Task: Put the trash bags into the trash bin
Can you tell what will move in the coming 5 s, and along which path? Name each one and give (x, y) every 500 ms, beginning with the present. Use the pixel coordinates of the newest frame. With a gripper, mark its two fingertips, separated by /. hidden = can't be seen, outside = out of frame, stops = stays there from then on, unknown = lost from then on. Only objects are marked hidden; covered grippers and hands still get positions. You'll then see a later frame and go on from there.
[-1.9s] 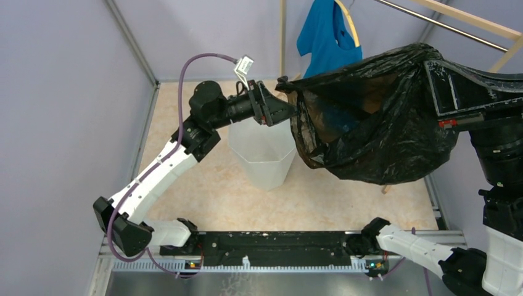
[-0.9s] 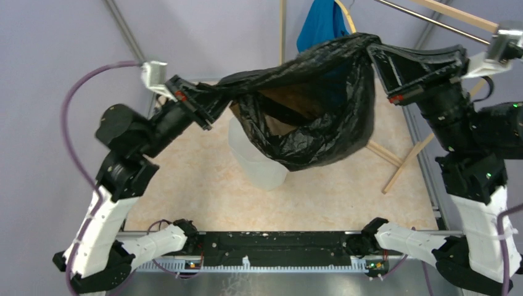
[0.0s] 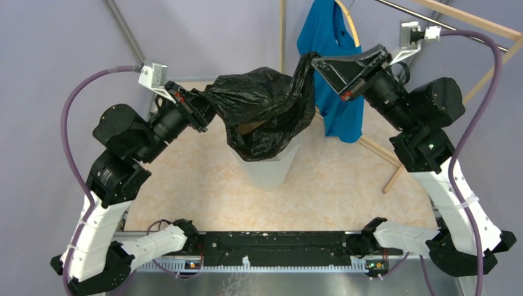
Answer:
black trash bag: (263, 109) (258, 118) (249, 123) (250, 131) (259, 135) (259, 137) (255, 135) (252, 131) (254, 128) (260, 127) (256, 126)
robot's left gripper: (227, 92)/(227, 92) (215, 103)/(215, 103) (209, 107)/(209, 107) (206, 107)/(206, 107) (226, 99)/(226, 99) (214, 99)/(214, 99) (210, 101)/(210, 101) (215, 101)/(215, 101) (228, 102)/(228, 102) (239, 91)/(239, 91) (243, 84)/(243, 84)
robot's right gripper: (311, 59)/(311, 59) (284, 82)/(284, 82) (277, 91)/(277, 91) (287, 90)/(287, 90) (279, 92)/(279, 92) (267, 110)/(277, 107) (306, 135)/(318, 125) (271, 148)/(281, 139) (265, 125)/(279, 121) (272, 130)/(291, 123) (249, 170)/(262, 151)

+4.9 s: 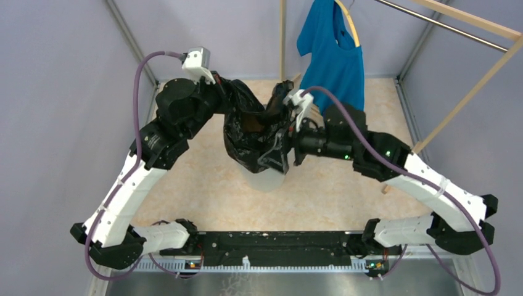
robot's left gripper: (240, 86)/(240, 86) (247, 83)/(247, 83) (234, 104)/(234, 104) (225, 120)/(225, 120) (227, 123)/(227, 123) (238, 137)/(238, 137) (208, 146)/(231, 156) (231, 103)/(249, 129) (272, 121)/(286, 143) (252, 109)/(252, 109) (243, 85)/(243, 85)
robot's right gripper: (258, 159)/(271, 143) (244, 148)/(265, 136) (264, 139)/(271, 134) (268, 137)/(291, 121) (288, 107)/(311, 99) (273, 114)/(277, 113) (279, 104)/(280, 104) (277, 106)/(277, 106) (276, 102)/(276, 102) (281, 107)/(283, 107) (283, 115)/(303, 111)

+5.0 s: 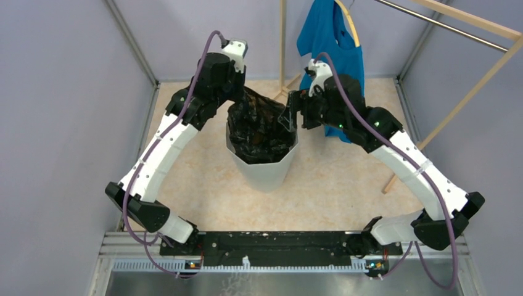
robot's left gripper: (242, 84)/(242, 84) (234, 79)/(234, 79) (230, 79)/(240, 81) (205, 97)/(230, 104) (223, 109)/(230, 110) (223, 108)/(223, 108) (216, 122)/(216, 122) (223, 150)/(223, 150) (225, 157)/(225, 157) stops
robot's right gripper: (279, 118)/(300, 112) (278, 117)/(295, 111) (280, 103)/(280, 103) (283, 97)/(283, 97) (286, 98)/(286, 98) (292, 95)/(292, 95) (300, 110)/(300, 110) (302, 128)/(302, 128) (311, 121)/(328, 118) (264, 153)/(270, 125) (254, 150)/(254, 137)

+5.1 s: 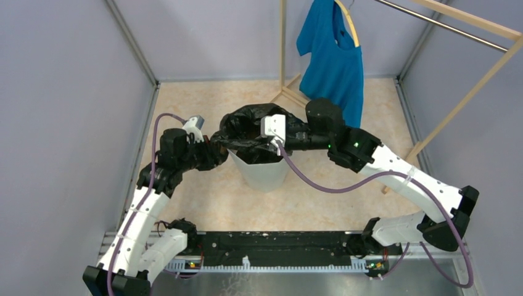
black trash bag: (258, 133) (262, 140) (263, 148) stops
robot's left gripper: (225, 157)/(225, 157) (224, 156)/(224, 156) (223, 155)/(223, 155) (226, 161)/(226, 161) (226, 161)/(226, 161) (226, 161)/(226, 161) (227, 167)/(227, 167) stops
robot's right gripper: (255, 146)/(255, 142) (276, 177)/(276, 177) (268, 201)/(268, 201) (264, 200)/(267, 186) (294, 170)/(312, 154) (296, 169)/(310, 158) (293, 163)/(293, 163) (292, 169)/(292, 169) (300, 172)/(301, 172) (309, 130)/(329, 125) (255, 140)/(264, 132)

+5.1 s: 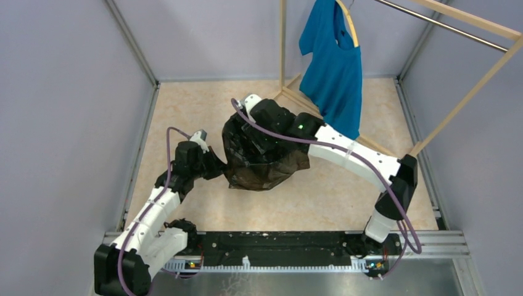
black trash bag: (264, 147) (264, 148) (263, 148) (261, 146) (260, 146) (260, 146) (260, 146) (261, 146) (258, 146) (239, 154) (197, 171)
white trash bin: (262, 148) (262, 148) (262, 148) (260, 146) (260, 145) (259, 145) (259, 145) (259, 145) (257, 146) (237, 153) (195, 169)
robot's left gripper: (228, 166)/(228, 166) (228, 166)/(228, 166) (228, 166)/(228, 166) (227, 165)/(227, 165) (227, 164)/(227, 164) (227, 165)/(227, 165) (224, 166)/(226, 166) (217, 163)/(228, 160) (195, 152)/(214, 148) (172, 138)/(192, 135) (154, 139)/(175, 138)
robot's right gripper: (257, 143)/(265, 135) (262, 154)/(264, 152) (262, 162)/(263, 161) (262, 165)/(263, 165) (262, 168)/(265, 165) (254, 152)/(261, 146) (261, 131)/(278, 116) (299, 116)/(321, 110) (282, 126)/(298, 125) (253, 140)/(265, 139) (200, 147)/(213, 146)

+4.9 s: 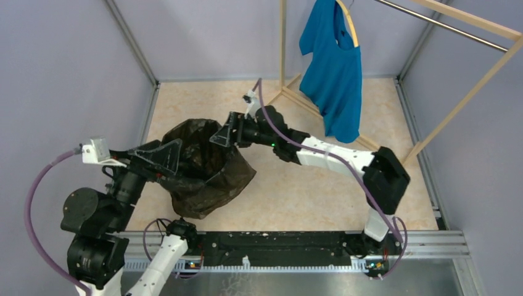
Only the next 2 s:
black trash bag: (205, 168) (171, 180) stops
white trash bin: (203, 167) (170, 178) stops
robot's left gripper: (159, 138)/(180, 137) (149, 142)/(172, 141) (148, 142)/(172, 141) (149, 131)/(176, 131) (158, 105)/(186, 105)
robot's right gripper: (211, 141)/(223, 141) (170, 150)/(185, 148) (167, 139)/(187, 132) (281, 108)/(307, 97) (370, 106)/(402, 101)

